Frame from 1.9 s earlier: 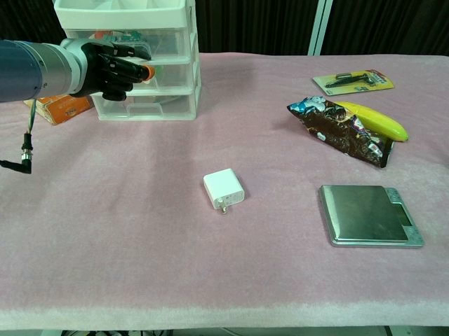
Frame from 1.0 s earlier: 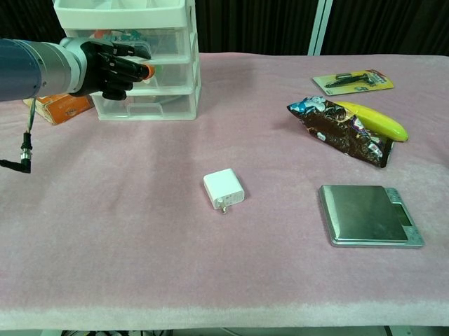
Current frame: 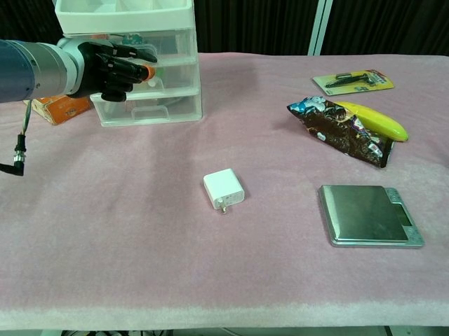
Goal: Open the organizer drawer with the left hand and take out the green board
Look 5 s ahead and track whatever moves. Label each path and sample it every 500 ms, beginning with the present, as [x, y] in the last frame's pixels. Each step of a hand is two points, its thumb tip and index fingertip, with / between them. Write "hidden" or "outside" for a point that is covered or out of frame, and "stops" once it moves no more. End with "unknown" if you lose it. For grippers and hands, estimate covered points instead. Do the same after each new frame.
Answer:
green circuit board: [130, 41] [130, 42] [130, 43] [130, 43] [130, 43] [130, 44] [128, 52] [125, 61] [123, 66] [121, 69] [121, 69]
clear plastic drawer: [133, 41] [133, 43] [133, 43] [133, 43] [133, 43] [133, 45] [130, 52] [127, 60] [125, 65] [123, 68] [123, 68]
small orange cup: [99, 39] [98, 40] [98, 40] [98, 40] [98, 40] [97, 41] [93, 46] [89, 52] [86, 56] stops
turquoise binder clip: [108, 45] [107, 47] [107, 47] [107, 47] [107, 47] [107, 48] [102, 55] [98, 64] [95, 69] [93, 72] [93, 72]
five-fingered robot hand: [152, 72]/[156, 60] [146, 77]/[155, 69] [134, 70]/[147, 53] [107, 54]/[124, 21] [93, 60]/[109, 29] [90, 65]/[106, 36] [92, 65]/[104, 50] [92, 66]/[103, 62] [87, 67]/[101, 58] [83, 64]/[100, 32] [86, 37]/[98, 11]

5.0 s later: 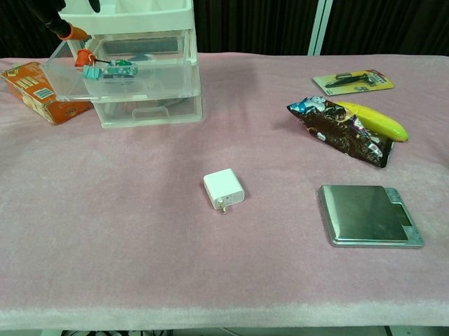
green circuit board: [121, 69] [121, 69] [122, 70] [123, 71] [123, 71] [123, 73] [123, 74] [126, 61] [121, 34] [92, 11] [37, 139]
five-fingered robot hand: [86, 37]/[98, 11] [92, 55]/[97, 32] [101, 67]/[109, 48] [107, 71]/[117, 56] [111, 73]/[120, 59] [112, 79]/[119, 65] [113, 80]/[120, 66] [117, 65]/[124, 53] [110, 40]/[121, 23] [75, 15]/[95, 0] [20, 145]/[41, 127]

